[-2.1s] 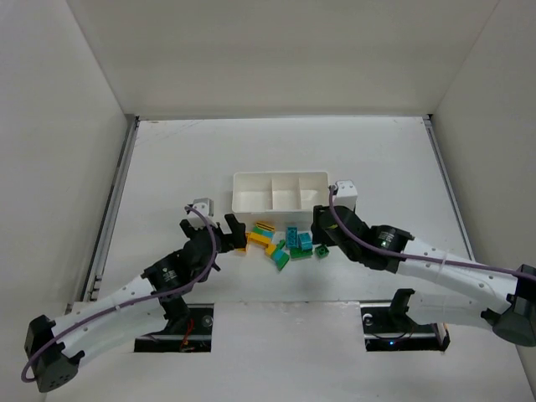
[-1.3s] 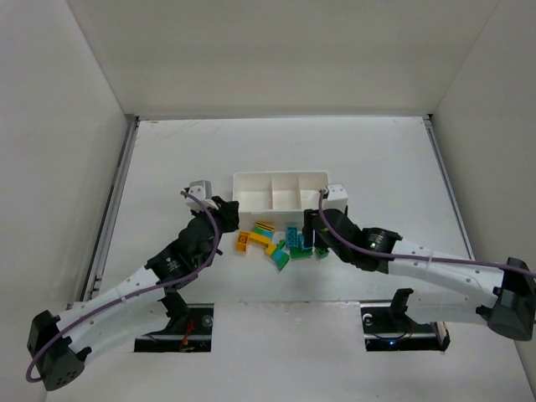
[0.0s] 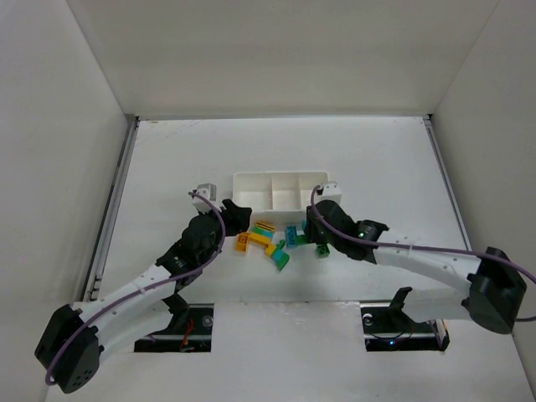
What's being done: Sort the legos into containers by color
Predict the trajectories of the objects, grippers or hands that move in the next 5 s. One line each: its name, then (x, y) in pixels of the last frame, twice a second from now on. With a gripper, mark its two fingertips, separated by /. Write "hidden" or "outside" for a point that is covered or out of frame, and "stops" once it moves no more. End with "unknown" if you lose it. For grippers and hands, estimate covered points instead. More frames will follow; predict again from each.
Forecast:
teal oval printed brick: (307, 227) (298, 213) (293, 208) (296, 207) (308, 198) (308, 202) (309, 204) (305, 205) (284, 204) (255, 194) (250, 203)
flat green rectangular brick: (304, 240) (292, 226) (290, 220) (286, 217) (254, 190) (253, 193) (270, 188) (284, 194) (286, 200) hidden hidden
robot's left gripper: (235, 209)/(249, 208) (267, 210)/(276, 209) (276, 224)/(285, 222) (280, 219)/(284, 218) (246, 192)/(250, 191) (249, 193)/(253, 191) (265, 189)/(270, 187) (273, 190)/(288, 187) (235, 189)/(244, 186) (215, 214)/(225, 210) (226, 223)/(235, 220)
robot's right gripper: (307, 230)/(316, 228) (297, 218)/(307, 217) (291, 214)/(301, 212) (294, 214)/(302, 213) (307, 201)/(315, 201) (307, 205)/(315, 205) (307, 208)/(316, 208) (307, 209)/(316, 208) (278, 206)/(287, 204) (253, 196)/(269, 193) (271, 226)/(276, 224)

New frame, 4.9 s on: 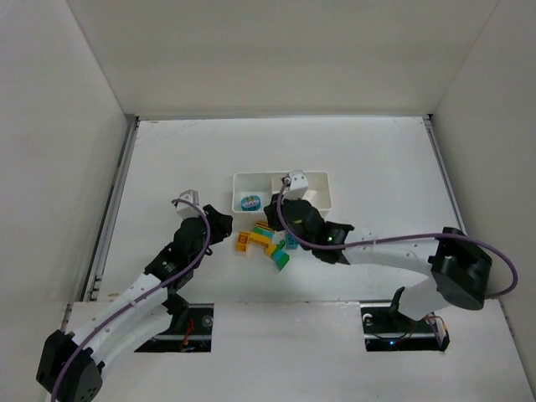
teal rectangular brick: (291, 237) hidden hidden hidden hidden (250, 206) stops
robot's left gripper: (220, 220)/(230, 216) (236, 225)/(246, 224) (234, 220)/(244, 219) (226, 215)/(237, 214) (223, 216)/(234, 214) (223, 220)/(234, 217) (220, 223)/(228, 221) (204, 218)/(212, 214) (198, 221)/(206, 217) (195, 218)/(205, 213) (198, 226)/(208, 220)
robot's right gripper: (265, 207)/(270, 206) (286, 242)/(299, 240) (287, 236)/(300, 235) (291, 235)/(300, 235) (267, 199)/(277, 198) (252, 190)/(268, 188) (261, 239)/(265, 238) (258, 248)/(263, 246) (254, 248)/(263, 244) (246, 246)/(265, 239) (234, 252)/(256, 246)

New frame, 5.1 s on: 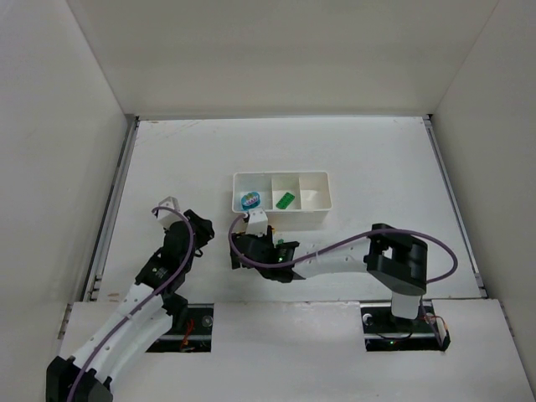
small orange-yellow brick: hidden (244, 229) (243, 227) hidden hidden (305, 184) hidden hidden (316, 198) stops
robot's left gripper: (199, 226)/(208, 221) (199, 230)/(209, 225) (200, 229)/(209, 224) (201, 231)/(210, 226) (203, 230)/(212, 225) (212, 230)/(222, 226) (214, 230)/(223, 225) (218, 233)/(226, 229) (237, 240)/(245, 238) (233, 239)/(245, 236) (232, 240)/(245, 231)
robot's right gripper: (234, 252)/(255, 247) (247, 244)/(250, 244) (234, 247)/(254, 243) (237, 233)/(250, 232) (243, 226)/(253, 225) (304, 187)/(313, 188) (309, 188)/(324, 189) (302, 202)/(307, 201) (270, 244)/(289, 236) (256, 241)/(280, 231) (259, 235)/(276, 229)

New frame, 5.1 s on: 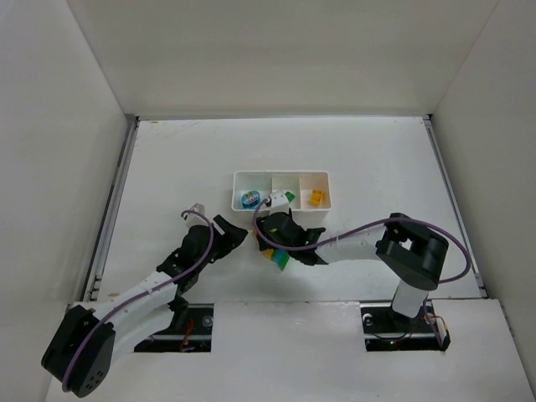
small teal square brick: hidden hidden hidden hidden hidden (251, 241) (254, 242) (255, 242) (255, 242) (262, 240) (261, 240)
long yellow brick: (260, 236) (258, 233) (254, 235) (250, 238) (245, 241) (241, 243) (244, 242) (245, 243) (246, 243) (252, 244) (251, 243)
robot's left gripper: (232, 239)/(246, 231) (239, 238)/(252, 229) (245, 236)/(255, 227) (247, 232)/(253, 227) (244, 229)/(248, 224) (241, 228)/(244, 225) (248, 226)/(249, 224) stops
robot's right gripper: (259, 235)/(276, 229) (256, 231)/(273, 225) (250, 242)/(266, 236) (247, 241)/(262, 235) (247, 242)/(268, 235) (262, 236)/(274, 230) (256, 234)/(264, 229) (256, 234)/(260, 233) (259, 233)/(261, 232) (266, 228)/(267, 228) (262, 229)/(265, 229)

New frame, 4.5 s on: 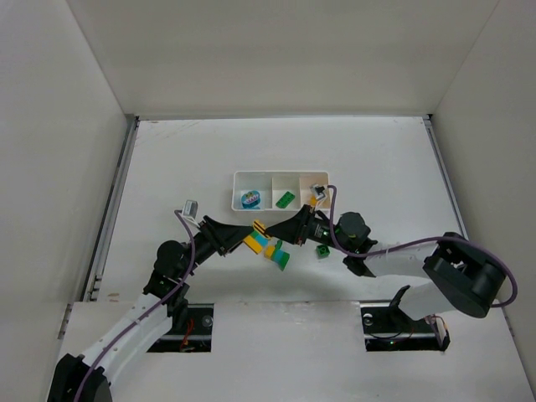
yellow brick with black stripes: (261, 229) (261, 229) (260, 229) (259, 228) (256, 222) (260, 215) (276, 204) (288, 197) hidden hidden (317, 190)
small teal square brick: (262, 240) (261, 240) (260, 240) (259, 239) (256, 232) (254, 230) (256, 233) (258, 231) (260, 223) stops
small green square brick: (255, 234) (253, 233) (252, 233) (251, 231) (247, 223) (246, 220) (248, 223) (251, 220) (253, 212) stops
long yellow brick: (252, 244) (251, 243) (250, 243) (249, 241) (245, 234) (245, 231) (247, 233) (249, 231) (250, 222) stops
robot's left gripper: (250, 229)/(251, 226) (249, 227)/(250, 225) (249, 227)/(250, 225) (248, 228)/(250, 222) (248, 228)/(249, 222) (247, 226)/(249, 223) (250, 229)/(252, 227) (249, 223)/(252, 220) (252, 216)/(255, 214) stops
robot's right gripper: (266, 228)/(267, 228) (262, 229)/(264, 229) (260, 229)/(261, 229) (261, 229)/(262, 230) (258, 219)/(259, 220) (256, 220)/(258, 220) (272, 207)/(274, 207) (299, 190)/(305, 191) (307, 192)/(316, 193) (305, 185)/(321, 186) (265, 220)/(277, 217)

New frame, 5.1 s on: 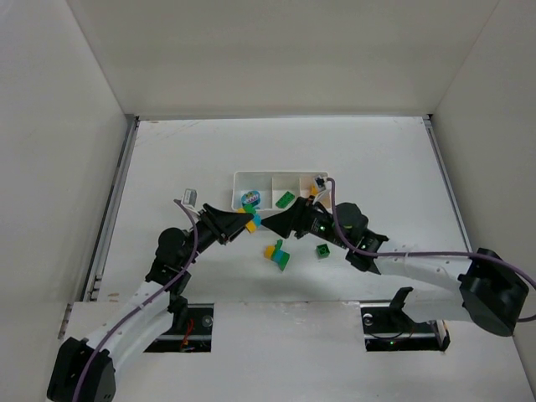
small teal square brick: (257, 220) (256, 220) (254, 220) (254, 221) (262, 214) (261, 194) (254, 191) (261, 199) (265, 203) stops
small green square brick: (249, 209) (247, 210) (246, 211) (246, 212) (246, 214) (239, 210) (236, 211) (237, 212) (246, 219) (254, 224) (254, 224)
long yellow brick: (247, 221) (246, 222) (245, 223) (245, 225) (246, 226) (239, 222) (237, 222) (238, 223) (245, 230) (252, 236) (253, 235)
robot's left gripper: (251, 217)/(252, 214) (249, 220)/(249, 217) (249, 220)/(249, 217) (248, 219)/(248, 216) (250, 223)/(249, 220) (244, 220)/(244, 217) (239, 219)/(239, 215) (240, 220)/(240, 216) (251, 230)/(252, 227) (257, 233)/(257, 231) (257, 231)/(257, 229)
robot's right gripper: (262, 221)/(272, 218) (256, 219)/(260, 219) (253, 222)/(256, 222) (252, 222)/(254, 223) (261, 217)/(262, 217) (264, 197)/(268, 198) (250, 190)/(258, 190) (249, 188)/(267, 187) (253, 205)/(264, 204) (251, 215)/(256, 215) (249, 220)/(251, 220)

